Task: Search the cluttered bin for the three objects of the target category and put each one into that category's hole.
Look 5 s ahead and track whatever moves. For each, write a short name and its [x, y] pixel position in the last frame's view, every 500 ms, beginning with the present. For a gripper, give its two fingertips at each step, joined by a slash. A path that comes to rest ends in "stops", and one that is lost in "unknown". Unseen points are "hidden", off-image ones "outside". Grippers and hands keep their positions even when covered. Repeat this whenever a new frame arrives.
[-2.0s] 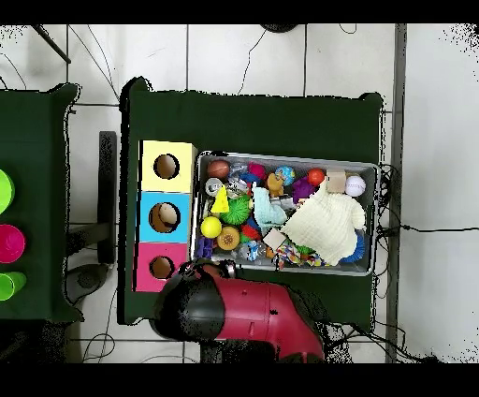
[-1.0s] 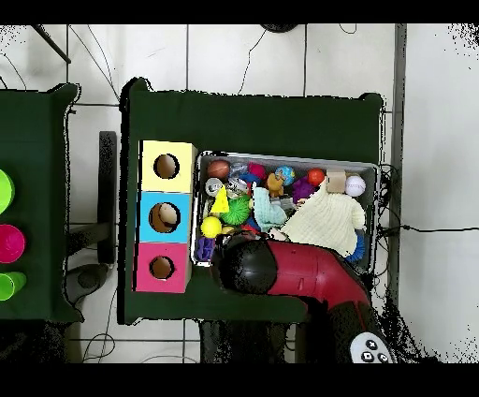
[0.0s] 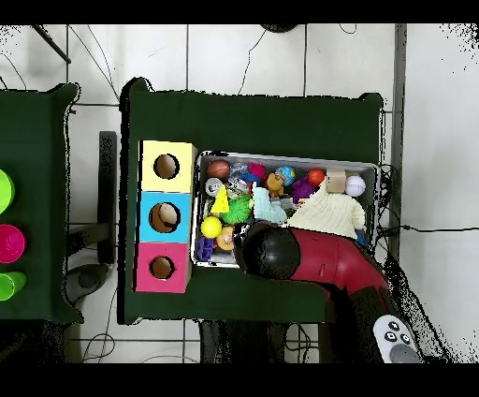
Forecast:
gripper: [251, 230]/[267, 230] [245, 211]/[260, 210] [235, 188]/[251, 186] [240, 169]/[255, 168] [245, 157]/[260, 156] [259, 154]/[274, 154] [279, 152]/[295, 152] [279, 154]/[295, 155] [278, 156]/[294, 157] [274, 170]/[289, 170] [276, 185]/[291, 185]

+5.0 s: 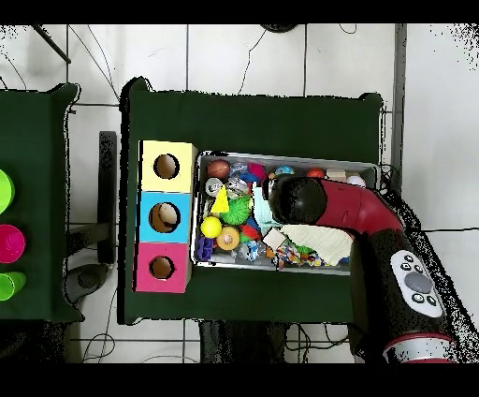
light blue cloth: [267, 209] [267, 209] [267, 209] [267, 209] [267, 209] [267, 209] [267, 210] [267, 211] [266, 222] [266, 234] [264, 241]
gripper: [276, 185]/[291, 185] [269, 192]/[284, 192] [265, 196]/[280, 196] [263, 199]/[278, 199] [261, 210]/[275, 209] [259, 216]/[272, 214] [262, 218]/[265, 217] [262, 218]/[262, 218] [261, 226]/[261, 226] [262, 245]/[262, 245] [261, 257]/[261, 257]

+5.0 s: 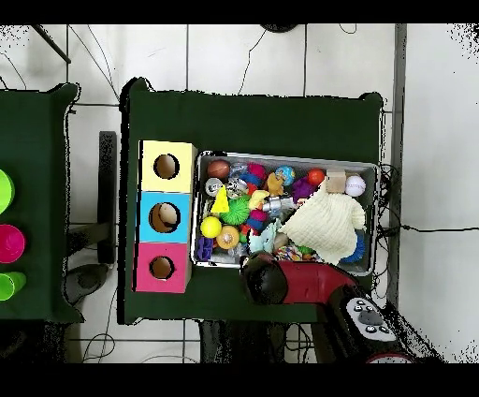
light blue cloth: [264, 241] [260, 243] [260, 246] [257, 254] [255, 262] [255, 264] [255, 263] [253, 262] stops
gripper: [261, 257]/[261, 257] [255, 260]/[255, 260] [255, 262]/[255, 262] [250, 269]/[250, 269] [237, 286]/[250, 286] [236, 290]/[250, 289] [241, 279]/[255, 280] [243, 268]/[258, 269] [245, 255]/[260, 257] [244, 242]/[259, 244] [243, 231]/[258, 234]

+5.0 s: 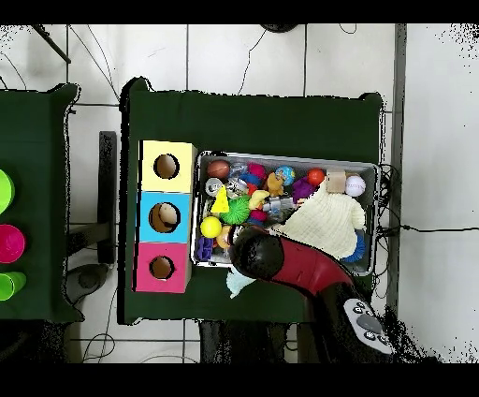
gripper: [243, 231]/[258, 234] [242, 219]/[257, 222] [245, 198]/[259, 201] [254, 190]/[267, 194] [263, 194]/[277, 198] [267, 195]/[280, 200] [267, 195]/[280, 200] [268, 194]/[281, 200] [261, 209]/[274, 215] [259, 217]/[271, 224] [258, 218]/[270, 225]

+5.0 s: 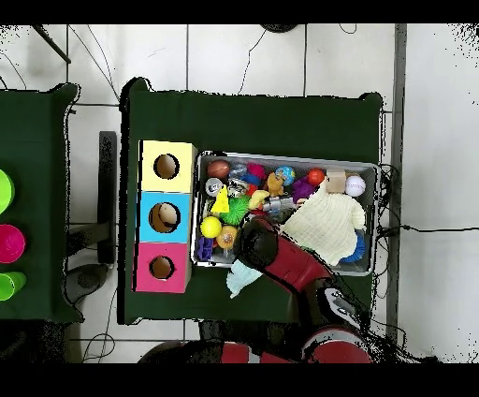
gripper: [258, 218]/[270, 225] [254, 216]/[266, 222] [251, 208]/[263, 215] [253, 200]/[266, 206] [255, 193]/[267, 200] [254, 196]/[266, 202] [257, 199]/[269, 206] [257, 199]/[267, 204] [262, 202]/[262, 202] [262, 199]/[262, 199] [256, 203]/[256, 203]

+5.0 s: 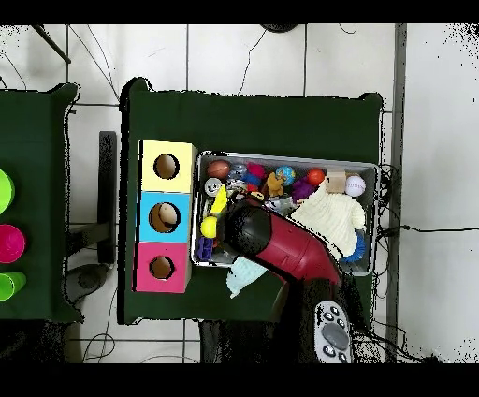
pale yellow toy: [257, 200] [257, 201] [239, 222] [225, 244] [210, 267] [191, 285] [181, 287] [189, 279] [189, 276] [183, 276] [177, 275]
gripper: [257, 202]/[257, 202] [259, 204]/[259, 204] [243, 226]/[243, 226] [228, 247]/[228, 247] [211, 272]/[211, 272] [189, 290]/[189, 290] [178, 294]/[178, 294] [189, 282]/[189, 282] [191, 278]/[191, 278] [185, 278]/[185, 278] [178, 277]/[178, 277]

